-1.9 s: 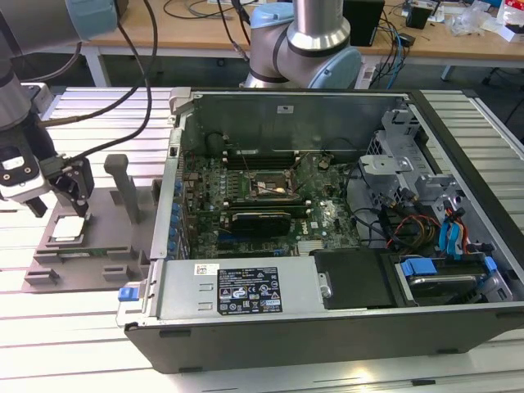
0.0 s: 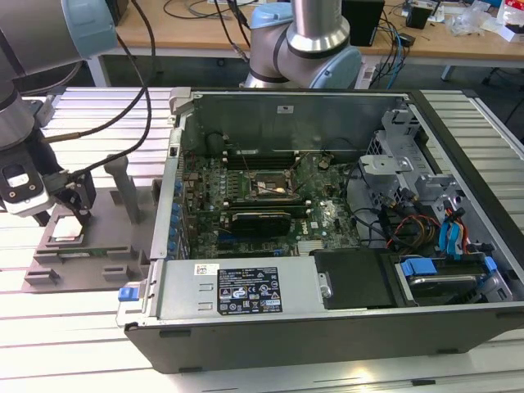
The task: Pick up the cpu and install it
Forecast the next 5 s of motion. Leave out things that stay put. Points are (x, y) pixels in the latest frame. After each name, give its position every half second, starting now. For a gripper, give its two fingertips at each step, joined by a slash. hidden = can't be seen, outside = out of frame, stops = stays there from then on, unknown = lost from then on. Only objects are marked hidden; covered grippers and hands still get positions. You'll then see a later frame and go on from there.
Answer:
gripper: (87, 222)/(51, 223) (87, 226)/(51, 228) (89, 228)/(53, 229) (89, 228)/(54, 229) (89, 229)/(54, 231) (89, 230)/(54, 231) (88, 230)/(55, 232) (86, 231)/(59, 232) (86, 231)/(59, 232) (85, 230)/(58, 231) (83, 227)/(56, 228)

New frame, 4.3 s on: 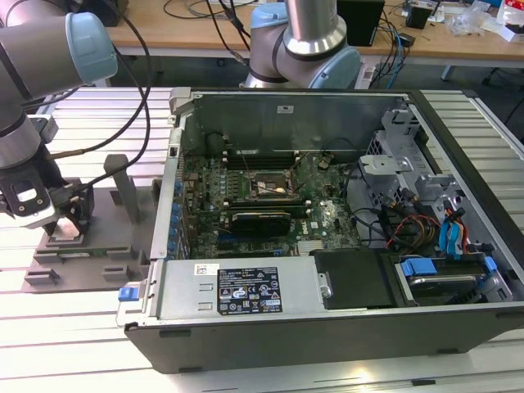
silver square CPU: (67, 228) (66, 225) (64, 222) (61, 219) (59, 216) (57, 214) (55, 211) (54, 209) (52, 207) (49, 204) (47, 201)
gripper: (86, 231)/(59, 232) (84, 228)/(57, 229) (82, 225)/(54, 226) (80, 222)/(52, 223) (79, 220)/(51, 221) (78, 218)/(49, 219) (77, 216)/(48, 217) (75, 214)/(46, 215) (74, 211)/(44, 212) (72, 208)/(42, 209) (70, 205)/(40, 206)

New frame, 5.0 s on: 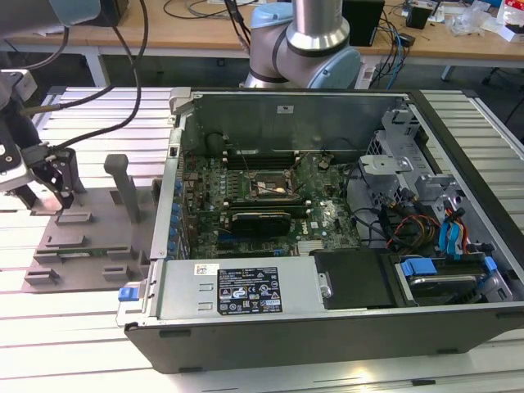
silver square CPU: (47, 201) (44, 198) (42, 195) (39, 192) (37, 189) (34, 186) (31, 181) (28, 177) (25, 172) (20, 164) (16, 157)
gripper: (70, 205)/(40, 206) (68, 202)/(38, 203) (66, 199)/(36, 200) (64, 196)/(33, 197) (62, 192)/(30, 193) (60, 189)/(28, 190) (57, 185)/(25, 186) (55, 182)/(23, 183) (52, 176)/(19, 177) (48, 169)/(14, 170) (44, 163)/(9, 164)

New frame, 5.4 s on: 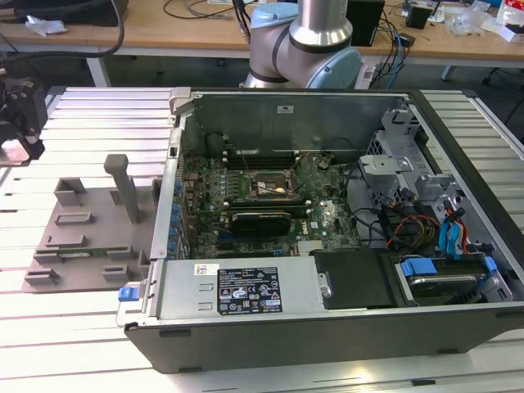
silver square CPU: (13, 151) (10, 147) (7, 142) (4, 137) (1, 133) (10, 133) (20, 133) (29, 133) (43, 133) (53, 133) (63, 133)
gripper: (41, 158)/(5, 159) (37, 151)/(1, 152) (31, 142)/outside (29, 139)/outside (29, 139)/outside (39, 139)/(1, 140) (49, 139)/(12, 140) (58, 139)/(21, 139) (71, 138)/(34, 139) (80, 138)/(44, 139) (93, 138)/(57, 139)

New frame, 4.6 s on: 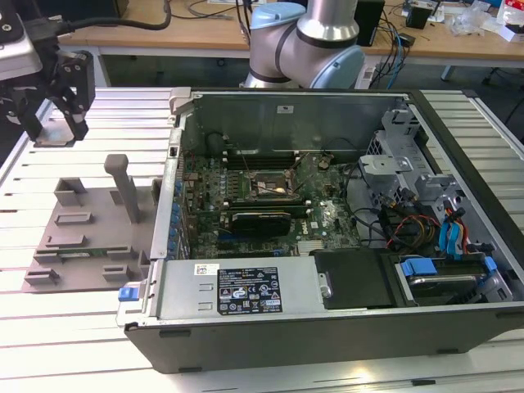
silver square CPU: (55, 133) (65, 133) (76, 133) (86, 133) (95, 133) (103, 133) (113, 133) (123, 133) (132, 132) (143, 132) (157, 132)
gripper: (83, 138)/(46, 139) (95, 138)/(58, 139) (102, 138)/(66, 139) (112, 138)/(76, 139) (122, 138)/(86, 139) (129, 138)/(93, 139) (138, 138)/(103, 138) (146, 138)/(110, 138) (156, 137)/(120, 138) (165, 137)/(129, 138) (173, 137)/(138, 138)

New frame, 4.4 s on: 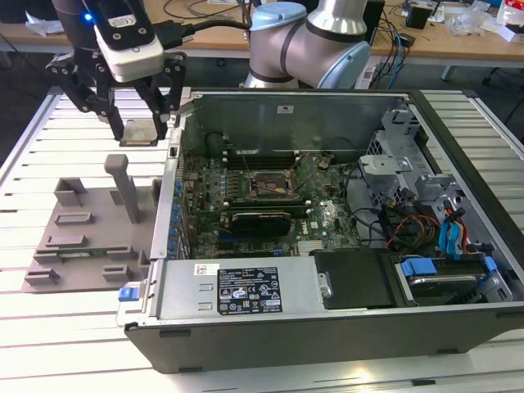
silver square CPU: (140, 132) (154, 132) (168, 131) (182, 131) (192, 131) (199, 131) (206, 131) (211, 131) (219, 130) (228, 129) (237, 126)
gripper: (162, 137)/(127, 138) (171, 137)/(136, 138) (180, 137)/(145, 138) (206, 136)/(172, 137) (213, 136)/(178, 137) (219, 136)/(184, 137) (225, 136)/(190, 137) (230, 136)/(196, 137) (236, 136)/(202, 137) (244, 136)/(210, 136) (256, 130)/(223, 130)

